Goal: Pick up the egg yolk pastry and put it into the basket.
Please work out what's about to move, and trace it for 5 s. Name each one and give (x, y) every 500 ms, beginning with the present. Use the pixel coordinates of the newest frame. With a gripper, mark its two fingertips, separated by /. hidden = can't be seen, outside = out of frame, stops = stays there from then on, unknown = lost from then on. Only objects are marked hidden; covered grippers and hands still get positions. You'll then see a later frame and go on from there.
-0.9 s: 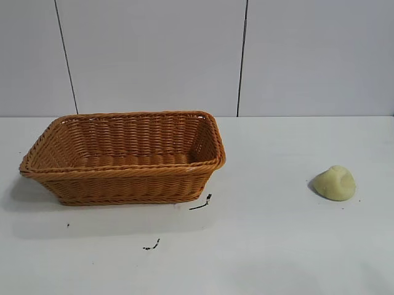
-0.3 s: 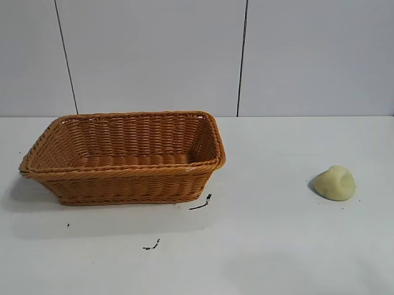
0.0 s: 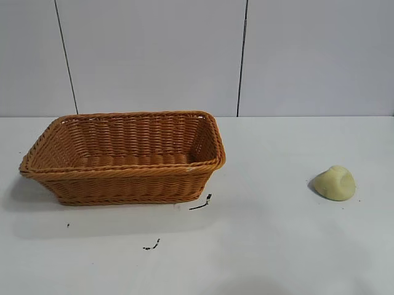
pale yellow egg yolk pastry: (335, 183) (335, 183) (335, 183) (335, 183) (337, 183) (342, 168) (339, 117) (262, 88) (169, 101) (149, 140) (139, 160)
robot's right gripper: outside outside (329, 132)/(366, 132) (315, 176)/(350, 176) (317, 181)/(343, 181) (329, 177)/(335, 177) (340, 114)/(345, 114) (251, 85)/(256, 85) (138, 107)/(143, 106) (128, 161)/(138, 158) (115, 129)/(149, 120)

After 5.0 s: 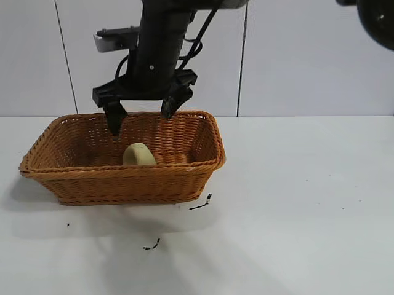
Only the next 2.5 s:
robot's right gripper: (115, 129)/(149, 120) (204, 82)/(234, 79) (304, 81)/(336, 82) (323, 63)/(359, 64) outside outside

